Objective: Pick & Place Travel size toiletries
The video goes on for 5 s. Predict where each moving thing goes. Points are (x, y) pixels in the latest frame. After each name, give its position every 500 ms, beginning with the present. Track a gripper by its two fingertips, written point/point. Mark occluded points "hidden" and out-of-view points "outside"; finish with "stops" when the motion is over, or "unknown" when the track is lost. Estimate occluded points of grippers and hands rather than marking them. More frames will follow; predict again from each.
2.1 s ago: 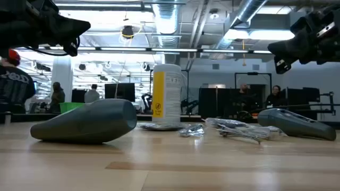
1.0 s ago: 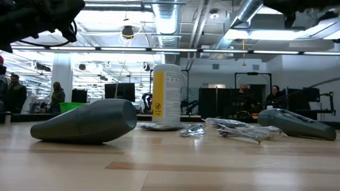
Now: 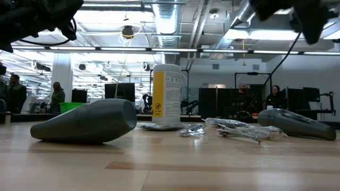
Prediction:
gray hand mixer body with buttons: (296, 125) (296, 125) (296, 125) (297, 119) (300, 93) (303, 66) (305, 45) hidden hidden hidden hidden
robot's left gripper: (83, 1)/(83, 1) (83, 1)/(83, 1) (83, 1)/(83, 1) (83, 1)/(83, 1) (83, 1)/(83, 1) (83, 1)/(83, 1) (83, 0)/(83, 0) outside outside outside (103, 3)/(103, 3)
robot's right gripper: (305, 30)/(312, 45) (296, 69)/(309, 76) (288, 113)/(305, 118) (282, 132)/(301, 136) (291, 142)/(301, 142) (275, 122)/(285, 126) (324, 39)/outside outside outside outside outside/(288, 11)

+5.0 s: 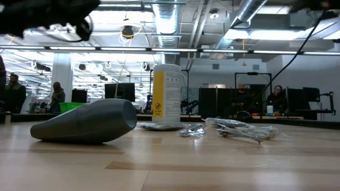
gray tapered appliance body: (87, 122) (87, 122) (87, 122) (87, 122) (87, 122) (100, 122) hidden hidden hidden hidden hidden
robot's left gripper: (103, 3)/(103, 3) outside (109, 74)/(52, 47) (102, 114)/(40, 107) (101, 140)/(54, 146) (98, 139)/(75, 145) (124, 98)/(111, 99) outside outside outside outside
robot's right gripper: outside/(288, 11) outside outside outside outside outside outside outside outside outside outside

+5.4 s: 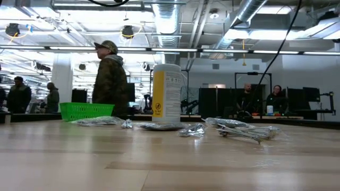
robot's left gripper: outside outside outside outside outside outside (129, 3)/outside (102, 88)/(109, 84) (97, 108)/(104, 108) (97, 122)/(104, 125) (100, 121)/(101, 121)
robot's right gripper: outside outside outside outside outside outside outside outside/(304, 6) outside/(285, 7) outside/(285, 5) outside/(284, 4)

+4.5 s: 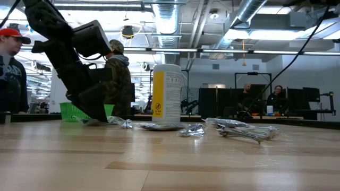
plastic-wrapped metal disc: (100, 121) (103, 121) (108, 110) (112, 84) (104, 76) (92, 90) (89, 98) (85, 106) stops
robot's left gripper: (97, 122)/(104, 125) (100, 121)/(101, 121) (104, 116)/(104, 116) (114, 76)/(114, 76) (96, 68)/(96, 68) (87, 84)/(87, 84) (86, 81)/(94, 83) (105, 57)/(112, 52) (112, 51)/(117, 42) (112, 50)/(118, 41) (113, 49)/(118, 40)
robot's right gripper: outside/(285, 5) outside/(284, 4) outside/(284, 4) outside/(284, 4) outside/(284, 3) outside/(284, 3) outside/(280, 8) (241, 54)/(256, 62) (234, 103)/(248, 102) (223, 110)/(239, 113) (226, 125)/(243, 129)

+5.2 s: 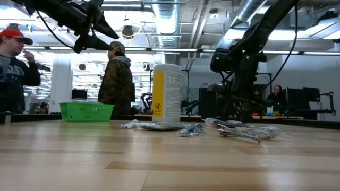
plastic-wrapped metal disc: (226, 124) (228, 123) (207, 97) (184, 69) (163, 45) (159, 45) (158, 45) (159, 46) (161, 46) (134, 55) (108, 67)
robot's left gripper: (113, 49)/(119, 39) (113, 49)/(119, 39) (121, 38)/(125, 25) (141, 34)/(144, 14) (147, 41)/(151, 19) (149, 43)/(152, 20) (151, 50)/(155, 30) (153, 44)/(154, 40) (153, 43)/(154, 41) (147, 45)/(147, 43) (101, 61)/(102, 61)
robot's right gripper: (228, 126)/(242, 129) (235, 128)/(236, 128) (219, 104)/(219, 104) (188, 59)/(188, 59) (168, 47)/(168, 47) (164, 46)/(164, 46) (163, 46)/(163, 46) (163, 45)/(163, 45) (162, 40)/(163, 42) outside/(186, 5) outside

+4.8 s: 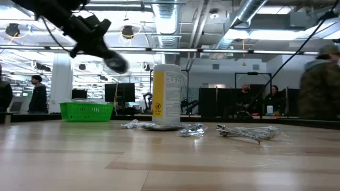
plastic-wrapped metal disc: (115, 62) (93, 78) (86, 86) (84, 93) (81, 100) stops
plastic-wrapped metal disc: (162, 127) (162, 127) (162, 127) (162, 127) (162, 127) (162, 127) (162, 127) (162, 127) (162, 126) (159, 124) (156, 85)
robot's left gripper: (110, 58)/(111, 57) (86, 73)/(87, 73) (84, 90)/(85, 90) (83, 86)/(90, 87) (85, 77)/(98, 75) (127, 47)/(129, 29) (151, 85)/(158, 76) (156, 119)/(165, 117) (156, 126)/(162, 126) (159, 126)/(159, 126) (161, 76)/(161, 76)
robot's right gripper: outside outside outside outside outside outside outside/(258, 4) outside/(264, 2) outside/(263, 3) outside/(263, 3) outside

